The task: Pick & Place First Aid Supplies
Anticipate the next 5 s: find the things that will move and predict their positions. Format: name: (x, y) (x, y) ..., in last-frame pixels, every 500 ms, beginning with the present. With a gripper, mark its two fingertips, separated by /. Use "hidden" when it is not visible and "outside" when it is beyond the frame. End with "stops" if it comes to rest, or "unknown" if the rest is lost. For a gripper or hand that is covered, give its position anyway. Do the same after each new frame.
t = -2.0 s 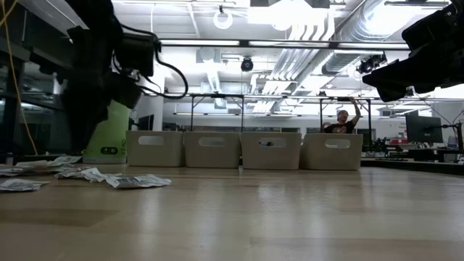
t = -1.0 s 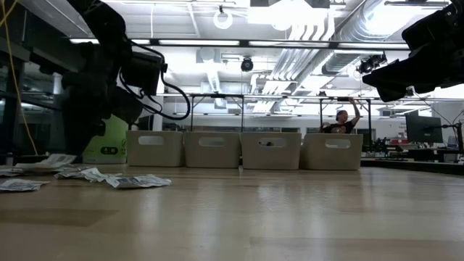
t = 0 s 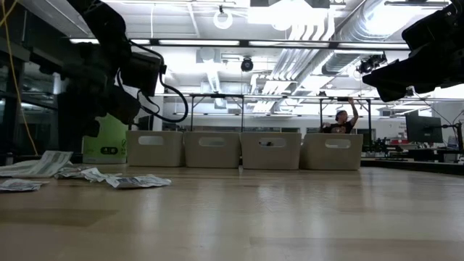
white packet with green print: (45, 165) (45, 165) (46, 167) (46, 167) (46, 167) (44, 167) (41, 167) (39, 166) (67, 155) (124, 133) (215, 93)
robot's left gripper: (62, 151)/(62, 147) (62, 149)/(62, 149) (74, 132)/(74, 132) (74, 148)/(75, 143) (59, 150)/(62, 144) (48, 162)/(52, 155) (46, 160)/(48, 156) (43, 156)/(43, 156) (43, 129)/(43, 129) (118, 122)/(118, 122) (205, 81)/(205, 81)

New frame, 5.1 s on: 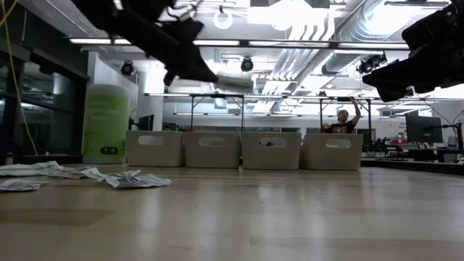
white packet with green print: (233, 85) (296, 98) (309, 117) (310, 113) (312, 122) (312, 113) (312, 109) (312, 107) (313, 105) (315, 102) (316, 101)
robot's left gripper: (215, 80)/(215, 80) (278, 94)/(278, 94) (292, 108)/(292, 108) (293, 106)/(293, 106) (295, 112)/(295, 112) (295, 103)/(295, 103) (294, 99)/(294, 99) (295, 97)/(295, 97) (295, 96)/(295, 96) (297, 94)/(297, 94) (299, 92)/(299, 92)
robot's right gripper: (372, 76)/(364, 80) (372, 78)/(364, 82) (372, 78)/(364, 82) (372, 79)/(364, 83) (372, 79)/(364, 83) (370, 75)/(362, 78) (365, 45)/(358, 49) (348, 85)/(351, 85) (343, 100)/(346, 101) (335, 105)/(340, 108) (323, 100)/(327, 103)

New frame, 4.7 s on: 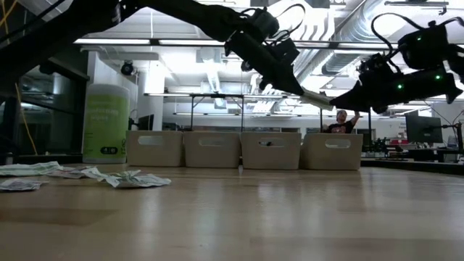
robot's left gripper: (299, 92)/(299, 92) (299, 92)/(299, 92) (297, 95)/(298, 94) (258, 108)/(262, 108) (235, 111)/(238, 110) (206, 110)/(207, 108) (152, 115)/(155, 113) (83, 155)/(84, 154) (82, 160)/(79, 160) (87, 165)/(81, 165) (76, 176)/(71, 177)
robot's right gripper: (329, 103)/(335, 106) (324, 103)/(326, 104) (326, 106)/(326, 106) (329, 122)/(329, 122) (328, 123)/(330, 124) (327, 123)/(337, 124) (327, 123)/(335, 124) (325, 123)/(333, 123) stops

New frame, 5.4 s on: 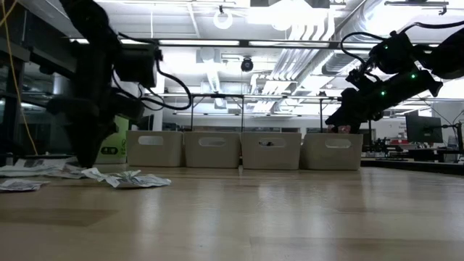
small square sachet: (76, 168) (174, 111) (244, 84) (261, 106) (263, 120) hidden hidden hidden hidden hidden hidden
robot's left gripper: (83, 170)/(83, 170) (193, 119)/(193, 119) (250, 63)/(250, 63) (269, 100)/(269, 100) (265, 113)/(265, 113) (261, 116)/(265, 115) (240, 106)/(246, 107) (176, 110)/(179, 112) (117, 117)/(119, 120) (80, 126)/(84, 124) (45, 146)/(49, 143)

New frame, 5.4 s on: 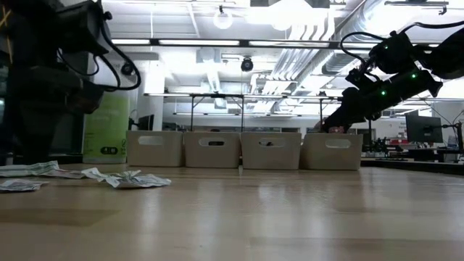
white packet with green print: (29, 169) (29, 169) (30, 168) (33, 165) (63, 143) (136, 106) (150, 99) (164, 91) (172, 87) (177, 81) (191, 66)
robot's left gripper: (38, 159)/(42, 156) (41, 163)/(45, 160) (45, 161)/(48, 159) (52, 160)/(52, 160) (87, 129)/(87, 129) (155, 85)/(155, 85) (174, 70)/(174, 70) (175, 70)/(175, 70) (175, 70)/(175, 70) (179, 66)/(179, 66) (190, 47)/(190, 47)
robot's right gripper: (324, 123)/(331, 124) (324, 123)/(331, 124) (324, 123)/(331, 124) (324, 123)/(331, 124) (324, 123)/(331, 124) (324, 123)/(331, 124) (323, 122)/(329, 124) (323, 121)/(329, 124) (323, 121)/(329, 124) (322, 121)/(328, 124) (314, 104)/(315, 109)

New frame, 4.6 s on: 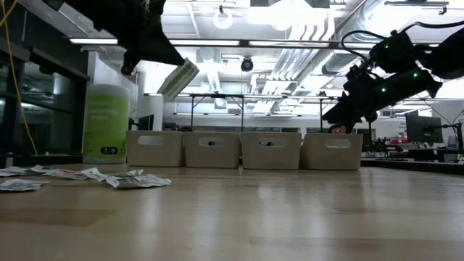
white packet with green print: (178, 79) (194, 62) (231, 51) (267, 41) (299, 39) (300, 41) (301, 43) (298, 66) (309, 104) (321, 120) (318, 129)
robot's left gripper: (181, 62)/(181, 62) (193, 43)/(193, 43) (225, 24)/(225, 24) (260, 21)/(260, 21) (292, 19)/(292, 19) (295, 19)/(295, 19) (295, 20)/(295, 20) (283, 32)/(289, 29) (271, 46)/(278, 45) (262, 43)/(269, 44) (261, 33)/(270, 33)
robot's right gripper: (322, 119)/(327, 123) (311, 97)/(312, 103) (308, 56)/(302, 65) (305, 49)/(299, 58) (299, 52)/(293, 62) (297, 51)/(294, 56) (295, 57)/(294, 57) (293, 78)/(293, 78) (307, 120)/(307, 120) (322, 132)/(322, 132) (323, 129)/(323, 129)

